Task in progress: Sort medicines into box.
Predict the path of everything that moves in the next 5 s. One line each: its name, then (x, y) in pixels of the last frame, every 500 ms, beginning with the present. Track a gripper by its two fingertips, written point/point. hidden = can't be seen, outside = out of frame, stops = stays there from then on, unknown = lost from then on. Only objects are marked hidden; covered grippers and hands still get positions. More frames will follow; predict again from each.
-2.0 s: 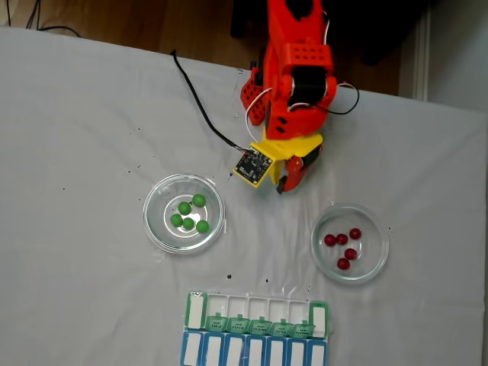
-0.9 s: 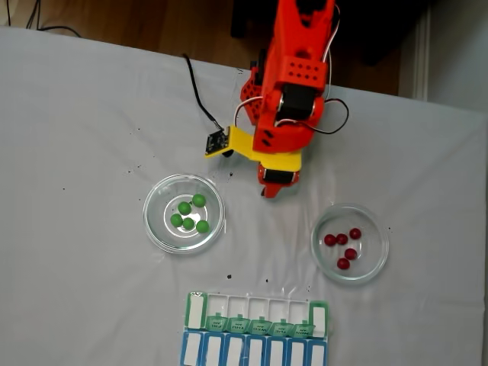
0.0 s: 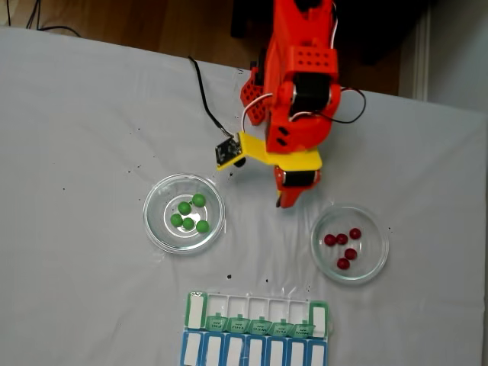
robot gripper: (280, 206)/(279, 197) (324, 219)/(321, 211) (350, 230)/(346, 223) (364, 249)/(358, 242) (372, 253)/(366, 246) (357, 254)/(352, 246) (352, 254)/(346, 247) (352, 256)/(345, 246) (361, 269)/(345, 246) (372, 277)/(348, 242) (378, 281)/(350, 241)

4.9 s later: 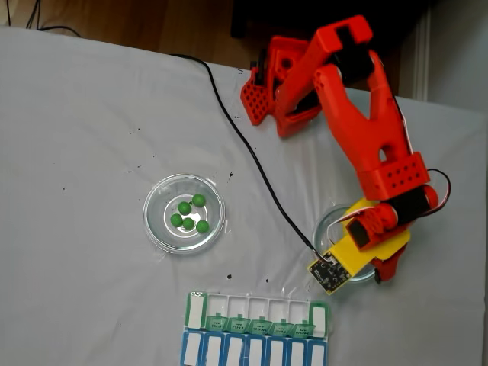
robot gripper: (378, 281)/(351, 241) (375, 279)/(349, 241) (369, 274)/(347, 240) (359, 263)/(344, 239) (349, 252)/(340, 237) (348, 252)/(339, 237) (348, 252)/(339, 237) (347, 252)/(338, 237) (347, 251)/(338, 236) (349, 249)/(339, 234) (352, 246)/(342, 232)

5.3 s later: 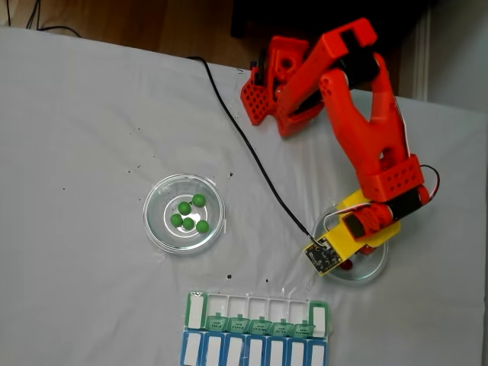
robot gripper: (354, 245)/(344, 231) (351, 250)/(341, 234) (347, 245)/(340, 234) (346, 243)/(340, 234) (347, 242)/(341, 233) (341, 249)/(336, 239) (320, 277)/(318, 268) (300, 309)/(298, 299) (298, 317)/(296, 307) (298, 319)/(296, 306) (299, 324)/(295, 303)

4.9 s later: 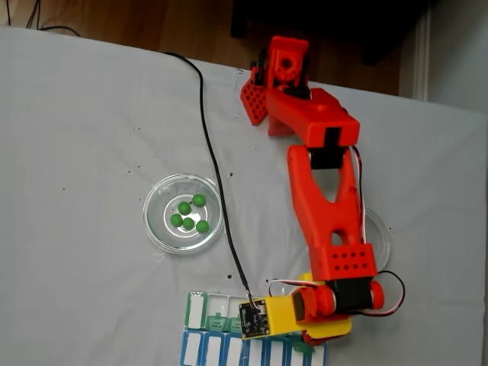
robot gripper: (299, 329)/(294, 305) (309, 307)/(306, 293) (334, 285)/(330, 272) (351, 264)/(345, 253) (351, 256)/(345, 244) (349, 255)/(342, 243) (347, 253)/(341, 242) (346, 253)/(339, 242) stops

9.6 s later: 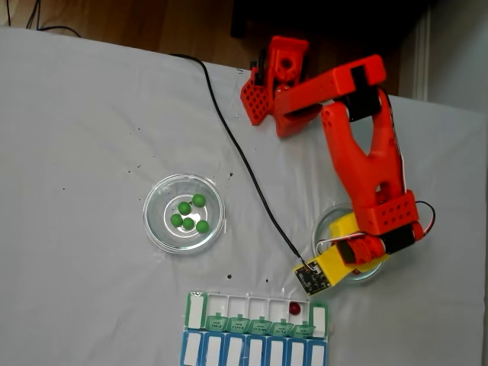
robot gripper: (340, 257)/(335, 248) (342, 258)/(337, 248) (315, 277)/(312, 267) (291, 291)/(289, 281) (276, 304)/(276, 295) (270, 312)/(270, 302) (270, 320)/(271, 302) (280, 319)/(280, 296) (302, 301)/(299, 283) (324, 283)/(319, 270) (338, 269)/(332, 257)

